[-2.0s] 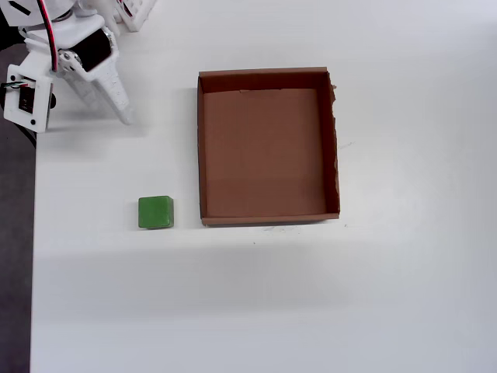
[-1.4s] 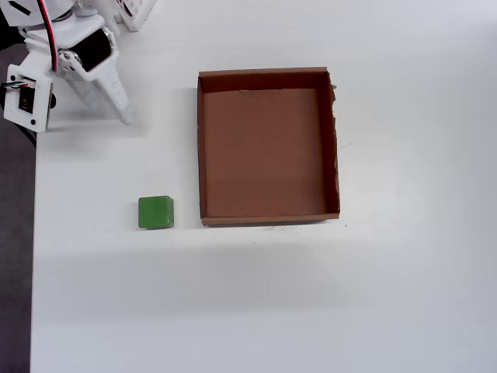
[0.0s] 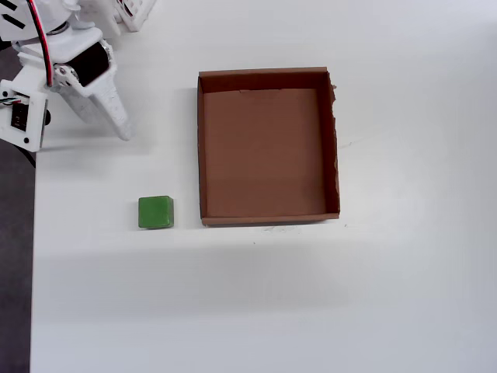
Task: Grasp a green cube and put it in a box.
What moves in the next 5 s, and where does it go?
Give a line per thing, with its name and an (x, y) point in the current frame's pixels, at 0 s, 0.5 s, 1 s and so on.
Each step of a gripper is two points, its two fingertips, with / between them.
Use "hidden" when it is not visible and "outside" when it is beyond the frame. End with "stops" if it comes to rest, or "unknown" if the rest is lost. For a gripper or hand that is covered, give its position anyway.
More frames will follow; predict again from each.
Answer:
green cube: (156, 212) (156, 212) (156, 212) (156, 212) (156, 212) (156, 212) (152, 212) (156, 201) (199, 166) hidden hidden
gripper: (87, 130)/(97, 137) (92, 167)/(106, 171) (121, 194)/(136, 197) (126, 200)/(141, 203) (130, 206)/(144, 209) (131, 205)/(139, 207) (131, 203)/(132, 203) (130, 198)/(130, 198) (168, 163)/(169, 163) (205, 127)/(205, 127) (222, 146)/(222, 146)

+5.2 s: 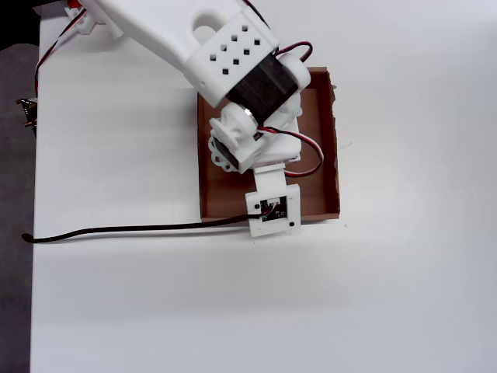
gripper: (227, 151)/(227, 151) (227, 152)/(227, 152) (212, 159)/(221, 159) (100, 113)/(109, 118) (92, 108)/(99, 113) (86, 94)/(92, 99) stops

